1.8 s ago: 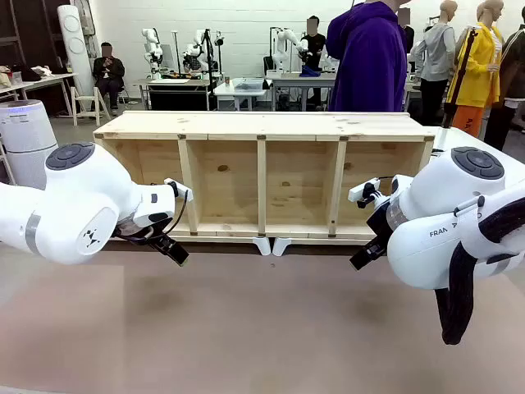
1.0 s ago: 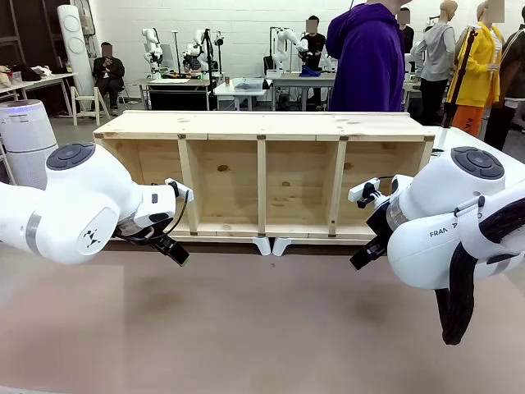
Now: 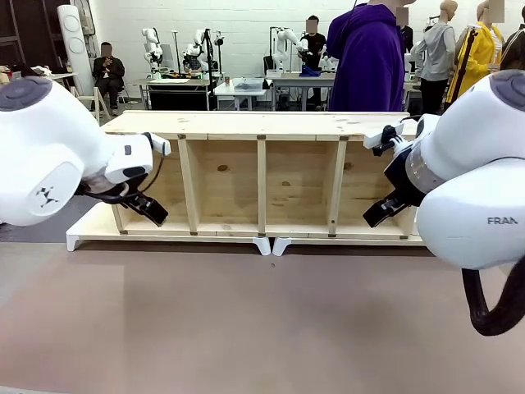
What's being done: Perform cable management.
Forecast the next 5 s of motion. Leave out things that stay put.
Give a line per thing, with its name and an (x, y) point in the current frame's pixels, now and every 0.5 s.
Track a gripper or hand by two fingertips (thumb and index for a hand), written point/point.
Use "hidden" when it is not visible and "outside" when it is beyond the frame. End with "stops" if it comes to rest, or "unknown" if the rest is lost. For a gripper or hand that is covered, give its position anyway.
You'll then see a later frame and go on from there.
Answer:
left gripper: (160, 227)/(166, 218) (133, 208)/(138, 199) (105, 194)/(109, 184) (82, 195)/(87, 186) stops
right gripper: (369, 227)/(367, 218) (395, 222)/(393, 212) (417, 218)/(415, 207) (423, 219)/(421, 209) stops
hand on the left: outside outside (442, 160)/(446, 164) (440, 138)/(437, 144) (403, 108)/(404, 114) (303, 101)/(310, 107) (209, 72)/(201, 67) outside outside outside outside

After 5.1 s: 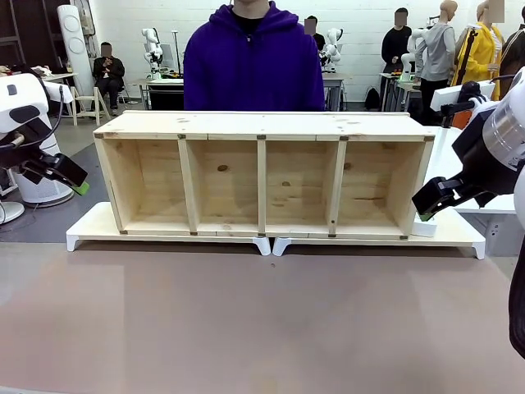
black power cable with plug: hidden hidden hidden hidden hidden (227, 249) (228, 248) (235, 262) (234, 264) (236, 271) (239, 279)

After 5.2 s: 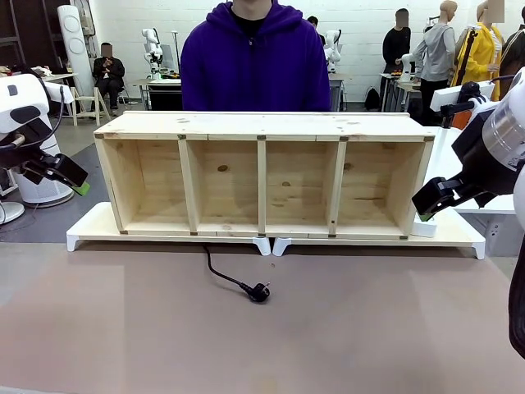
right gripper: (423, 220)/(421, 209) (423, 220)/(421, 209) (423, 220)/(421, 209) (422, 221)/(420, 210) (351, 230)/(352, 217) (270, 236)/(277, 223) (252, 263)/(262, 249) (240, 271)/(253, 256) (240, 270)/(252, 255) (237, 279)/(249, 264) (235, 287)/(247, 273)

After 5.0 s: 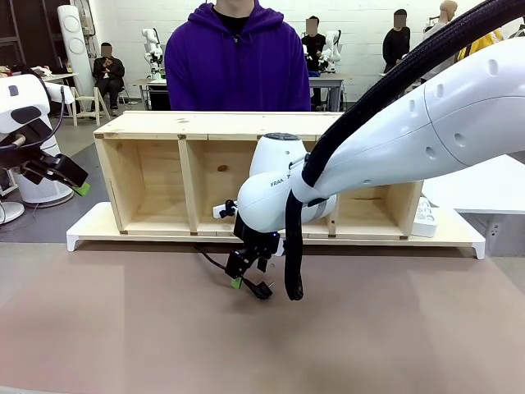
black power cable with plug: (240, 277) (240, 277) (240, 277) (240, 277) (241, 274) (242, 272) (243, 271) (249, 272) (281, 274) (316, 272) (343, 267)
right gripper: (235, 287)/(247, 273) (240, 294)/(253, 279) (244, 296)/(256, 282) (246, 294)/(255, 283) (248, 293)/(255, 284) (250, 291)/(255, 285) (251, 291)/(255, 286) (258, 293)/(262, 288) (290, 295)/(294, 289) (331, 296)/(335, 290) (370, 298)/(374, 291)

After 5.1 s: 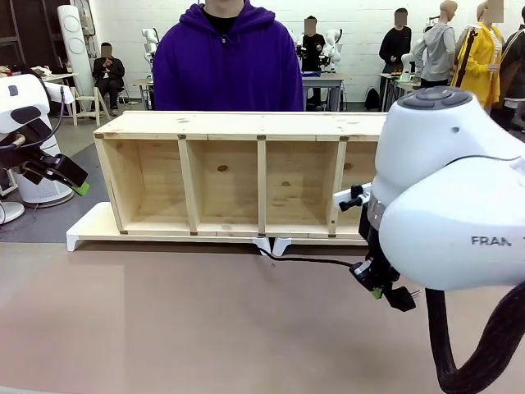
black power cable with plug: (349, 266) (354, 261) (357, 262) (383, 247) (392, 241) (393, 228) (391, 218) (389, 214) (389, 213) (388, 208) (383, 205)
right gripper: (377, 298)/(381, 291) (385, 294)/(389, 287) (387, 295)/(391, 288) (454, 277)/(457, 271) (523, 263)/(523, 257) outside (514, 212)/(518, 206) (503, 202)/(506, 196) (502, 201)/(506, 195) (500, 189)/(504, 184) (488, 177)/(492, 171)

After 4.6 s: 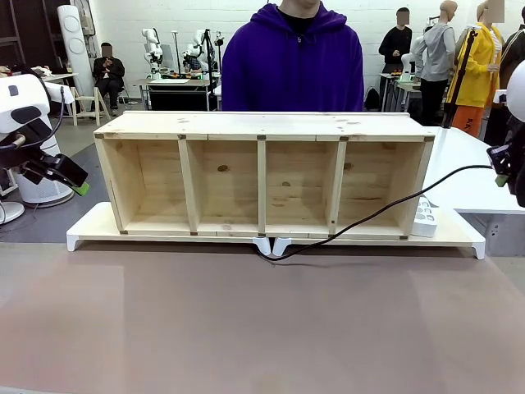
black power cable with plug: (387, 207) (381, 204) (383, 218) (385, 230) (385, 230) (385, 230) (385, 230) (385, 230) (385, 228) (385, 232) (388, 239)
right gripper: (500, 186)/(503, 181) (486, 175)/(489, 169) (465, 170)/(468, 164) (450, 169)/(453, 163) (450, 169)/(453, 163) (450, 169)/(454, 163) (450, 169)/(454, 163) (450, 169)/(454, 163) (447, 170)/(457, 162) (442, 170)/(464, 158) (441, 169)/(468, 156)
hand on the right: outside outside outside outside outside (450, 159)/(443, 169) (450, 160)/(443, 170) (450, 161)/(442, 169) (452, 162)/(444, 169) (455, 166)/(447, 173) (457, 173)/(449, 180)

